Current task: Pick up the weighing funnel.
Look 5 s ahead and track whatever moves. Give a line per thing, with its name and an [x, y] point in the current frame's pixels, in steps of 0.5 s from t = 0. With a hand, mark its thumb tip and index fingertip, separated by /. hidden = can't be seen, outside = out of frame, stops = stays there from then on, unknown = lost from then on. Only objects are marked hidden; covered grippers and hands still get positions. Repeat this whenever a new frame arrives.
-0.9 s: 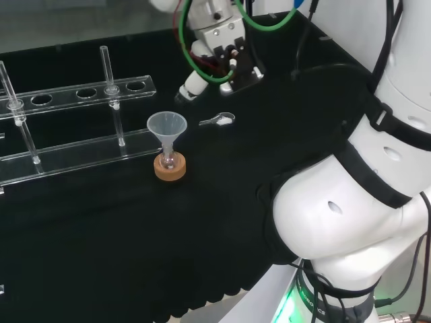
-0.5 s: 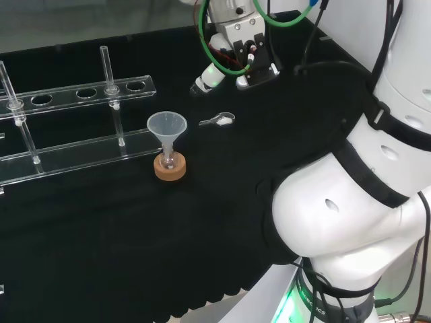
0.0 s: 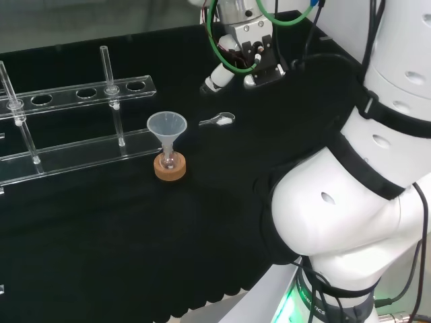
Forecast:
five-fingered robot hand: [203, 91]/[226, 74] [217, 105]/[232, 84] [220, 112]/[234, 90] [222, 117]/[233, 95] [223, 121]/[233, 101] [222, 125]/[231, 104] [222, 127]/[229, 106] [222, 129]/[228, 109] [222, 130]/[226, 112] stops

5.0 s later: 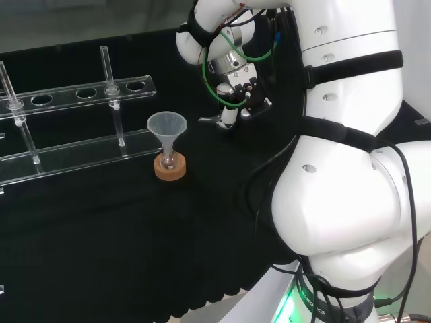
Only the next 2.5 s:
small glass weighing funnel with white powder: [218, 120] [217, 119] [215, 118] [220, 117] [225, 108] [230, 97]
five-fingered robot hand: [222, 130]/[226, 113] [221, 129]/[224, 113] [219, 129]/[223, 112] [226, 125]/[227, 109] [232, 115]/[234, 100] [235, 106]/[238, 90]

